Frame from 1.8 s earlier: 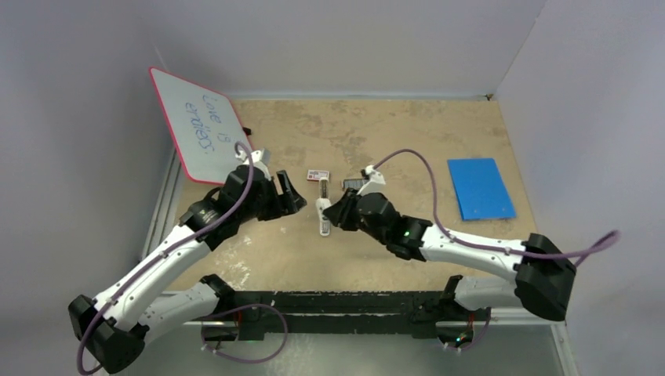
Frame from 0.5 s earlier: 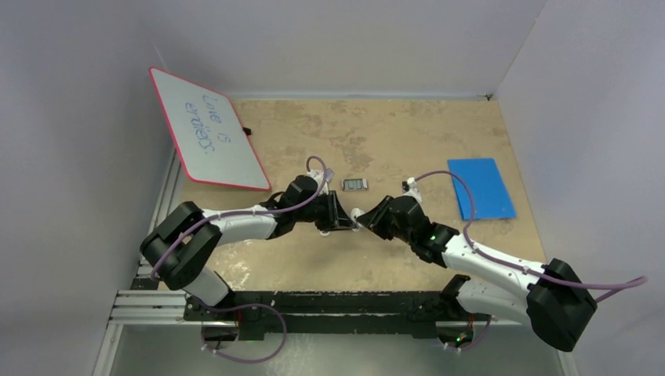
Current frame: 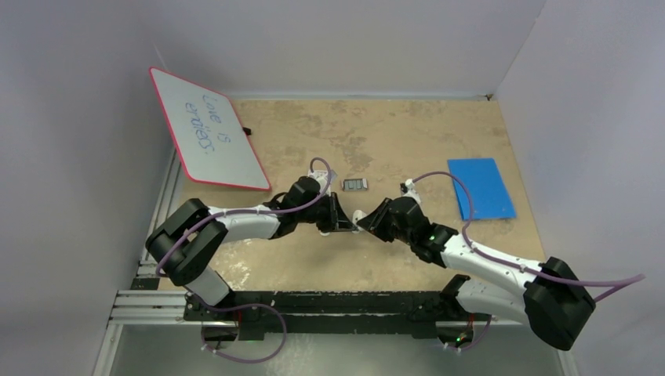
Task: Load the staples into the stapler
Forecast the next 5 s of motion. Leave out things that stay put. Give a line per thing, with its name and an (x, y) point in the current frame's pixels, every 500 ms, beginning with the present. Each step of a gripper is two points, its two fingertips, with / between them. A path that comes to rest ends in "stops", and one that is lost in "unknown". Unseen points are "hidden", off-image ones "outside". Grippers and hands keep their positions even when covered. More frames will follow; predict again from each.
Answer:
small white stapler: (355, 221) (356, 222) (360, 229) (363, 233) (363, 234) (362, 235) (362, 235) (361, 233) (358, 230) (350, 222) (345, 217)
robot's left gripper: (353, 228)/(354, 228) (351, 229)/(352, 229) (351, 236)/(352, 236) (354, 245)/(355, 245) (352, 245)/(353, 245) (351, 245)/(354, 245) (337, 240)/(343, 239) (319, 208)/(327, 207) (313, 212)/(321, 211) (308, 208)/(316, 208) (306, 207)/(316, 207)
robot's right gripper: (359, 222)/(364, 225) (364, 221)/(368, 224) (369, 216)/(374, 218) (367, 210)/(373, 213) (361, 203)/(377, 209) (363, 213)/(381, 220) (359, 219)/(377, 225) (357, 228)/(371, 233) (356, 226)/(363, 228) (341, 215)/(349, 216) (335, 211)/(351, 213)

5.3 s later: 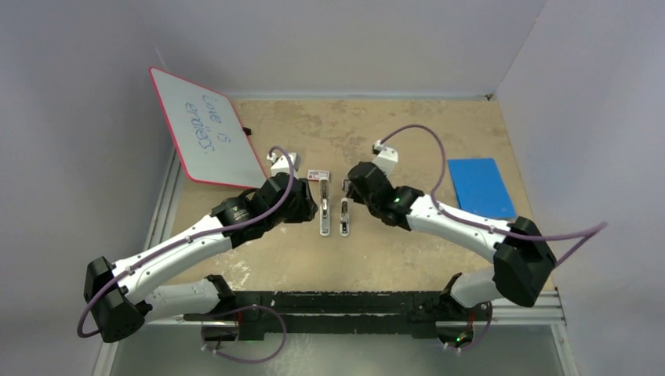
robot's left gripper: (304, 207)/(316, 207) (298, 193)/(313, 191) (289, 180)/(304, 177) (290, 181)/(304, 179) (290, 183)/(305, 181) stops
robot's right gripper: (352, 185)/(360, 187) (357, 179)/(360, 179) (347, 174)/(353, 175) (346, 176)/(353, 176) (348, 180)/(353, 180) (349, 179)/(355, 179) (350, 180)/(355, 181) (349, 181)/(355, 181) (349, 182)/(352, 182) (350, 178)/(352, 178) (355, 168)/(360, 169)

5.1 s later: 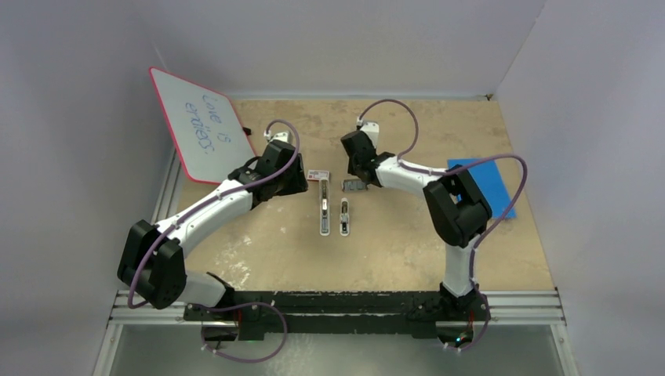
robot's left gripper: (292, 186)/(306, 184) (294, 187)/(308, 185) (304, 174)/(318, 172) (301, 171)/(315, 170) (300, 169)/(314, 168) (300, 170)/(314, 168) (300, 170)/(314, 169) (300, 170)/(314, 169) (300, 171)/(313, 170) (294, 171)/(308, 169) (291, 173)/(306, 172)
robot's right gripper: (356, 165)/(361, 166) (361, 173)/(365, 172) (364, 187)/(369, 187) (354, 172)/(364, 171) (346, 181)/(354, 179) (346, 187)/(352, 185) (347, 188)/(352, 186) (348, 185)/(352, 184) (353, 186)/(358, 185) (364, 214)/(369, 213) (361, 219)/(375, 218)

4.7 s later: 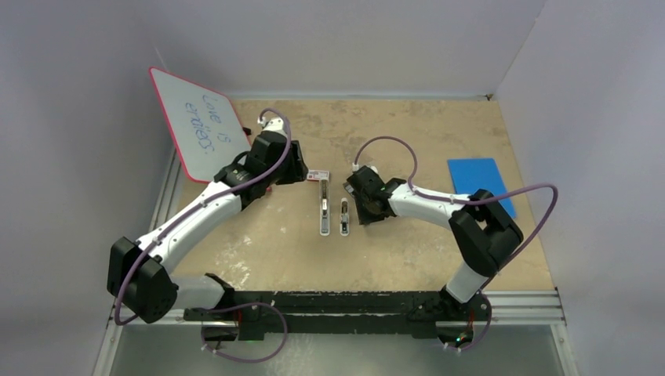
robot's right gripper: (363, 220)/(369, 219) (362, 215)/(375, 215) (367, 219)/(379, 219) (369, 226)/(382, 226) (364, 229)/(376, 229) (370, 232)/(382, 233) (371, 233)/(385, 234) (373, 226)/(386, 226) (375, 227)/(382, 227) (376, 226)/(379, 226) (375, 215)/(378, 215)

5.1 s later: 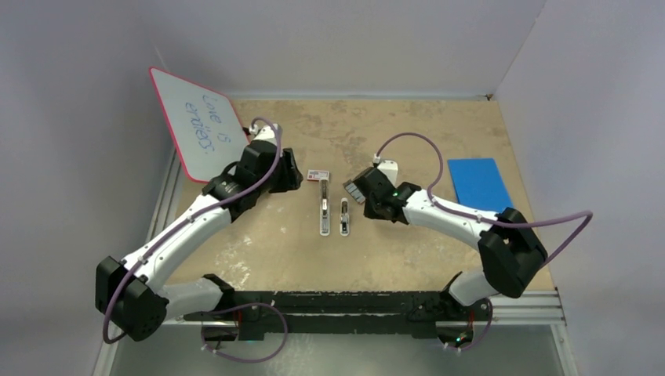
robot's left gripper: (286, 178)/(301, 177) (278, 183)/(293, 182) (271, 184)/(286, 182) stops
robot's right gripper: (370, 211)/(373, 211) (330, 195)/(333, 196) (325, 212)/(328, 212) stops

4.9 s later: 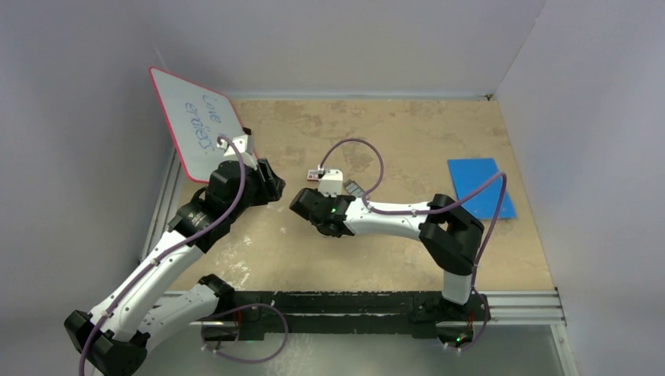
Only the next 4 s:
robot's right gripper: (321, 213)/(328, 213) (336, 196)/(345, 198) (357, 183)/(361, 184) (354, 190)/(359, 191) stops

